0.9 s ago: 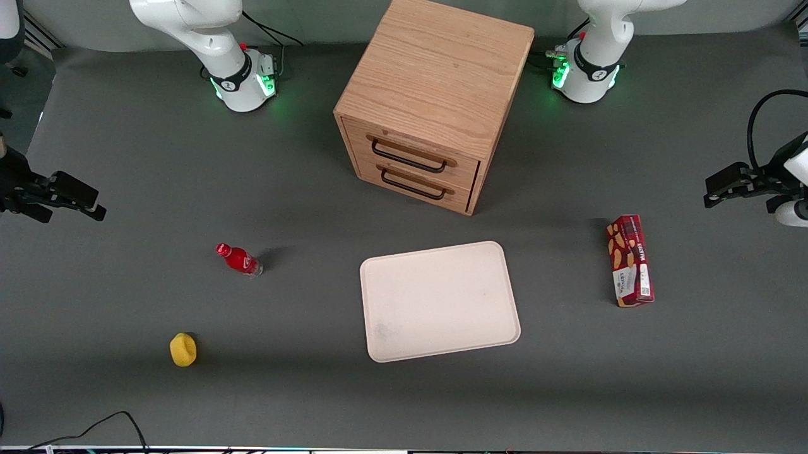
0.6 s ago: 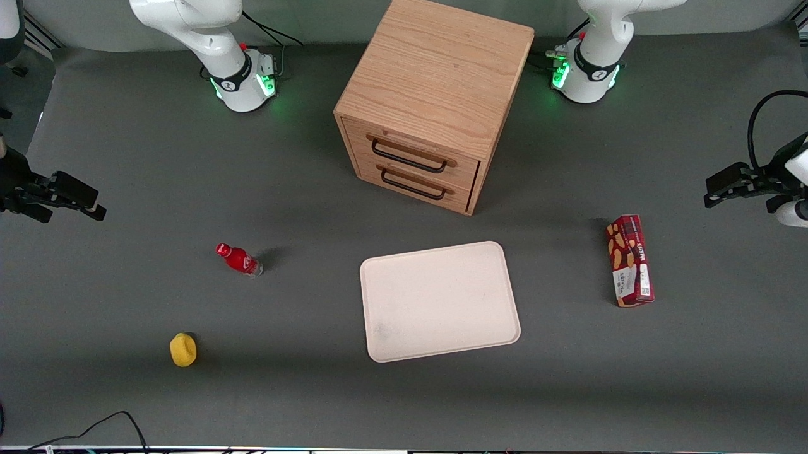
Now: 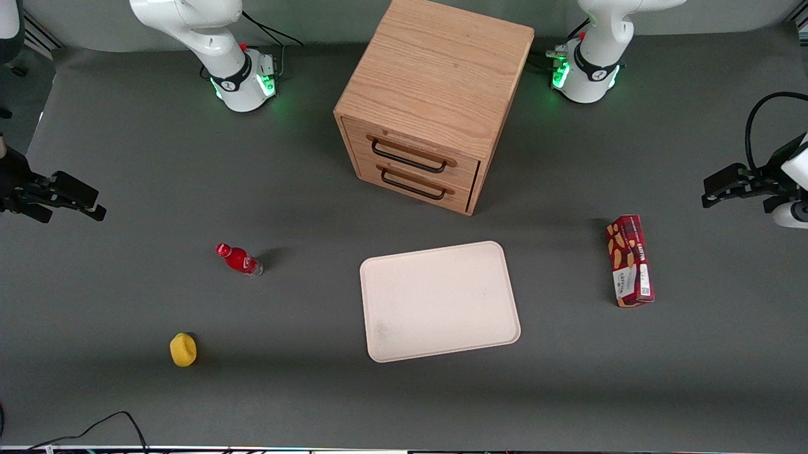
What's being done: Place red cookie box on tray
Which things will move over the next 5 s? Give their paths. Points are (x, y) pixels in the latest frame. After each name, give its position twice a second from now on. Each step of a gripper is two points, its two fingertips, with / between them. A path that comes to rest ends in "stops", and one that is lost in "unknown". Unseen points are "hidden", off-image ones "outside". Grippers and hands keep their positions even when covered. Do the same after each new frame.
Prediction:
red cookie box: (630, 261) (630, 261) (630, 261) (630, 261) (630, 261) (630, 261) (630, 261) (630, 261) (626, 264) (604, 277) (546, 284)
gripper: (706, 203)/(763, 208) (705, 203)/(762, 208) (705, 203)/(762, 208) (705, 203)/(761, 208) (685, 219)/(736, 223) (652, 240)/(695, 244) (625, 258)/(663, 261) (622, 258)/(647, 260) (633, 262)/(636, 263) (612, 275)/(615, 275) (545, 285)/(548, 284)

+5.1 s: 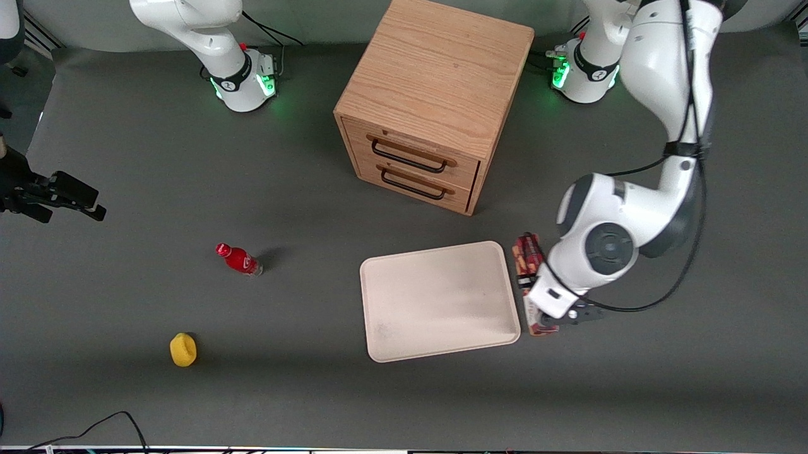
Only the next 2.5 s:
red cookie box: (535, 285) (504, 285) (495, 288) stops
gripper: (533, 284)/(537, 283) (503, 285)/(506, 284) (492, 288)/(495, 287) (482, 293)/(507, 289) (522, 283)/(563, 274) (604, 261)/(650, 250)

